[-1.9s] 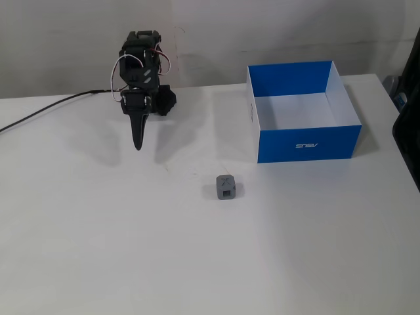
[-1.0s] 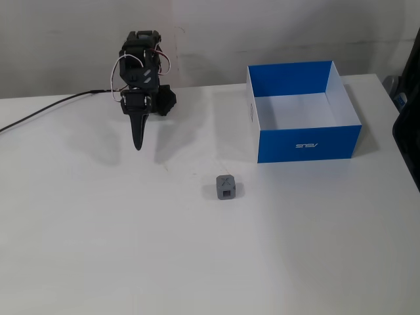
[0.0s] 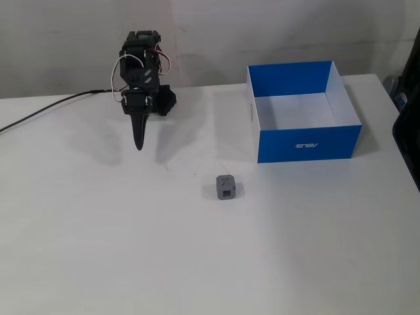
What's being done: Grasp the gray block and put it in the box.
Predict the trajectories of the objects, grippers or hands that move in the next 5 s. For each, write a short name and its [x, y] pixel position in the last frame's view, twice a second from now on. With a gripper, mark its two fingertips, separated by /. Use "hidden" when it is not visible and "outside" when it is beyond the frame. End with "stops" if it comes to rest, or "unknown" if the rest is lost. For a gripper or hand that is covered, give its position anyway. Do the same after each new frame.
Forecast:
black gripper: [138, 148]/[140, 150] [141, 148]/[142, 150] [144, 146]/[146, 147] [153, 133]/[154, 134] [157, 121]/[159, 122] [170, 130]/[173, 131] [184, 138]/[188, 140] [194, 150]/[210, 157] [204, 161]/[232, 174] [207, 171]/[237, 188] [208, 177]/[235, 196]

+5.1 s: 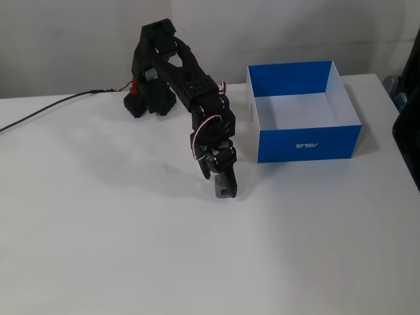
gray block: [224, 186] [216, 182] [209, 180] [208, 154] [225, 110] [244, 82] [261, 80] [278, 85] [270, 135] stops
black gripper: [208, 179]/[234, 197] [205, 178]/[226, 195] [199, 176]/[219, 193] [197, 152]/[218, 166] [213, 113]/[238, 116] [232, 88]/[258, 83] [249, 83]/[278, 75] [265, 83]/[297, 73] [260, 89]/[267, 88] [237, 96]/[242, 95] [195, 112]/[200, 112]

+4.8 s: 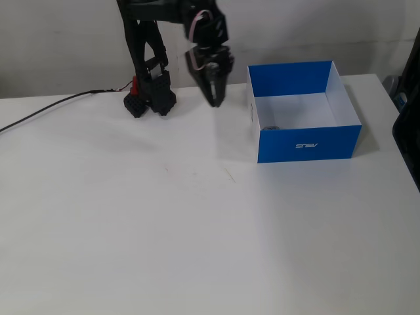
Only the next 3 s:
black gripper: [213, 106]/[218, 106] [169, 119]/[172, 121] [150, 136]/[152, 137] [146, 147]/[147, 148] [145, 151]/[146, 152] [143, 148]/[145, 149] [143, 147]/[144, 148]

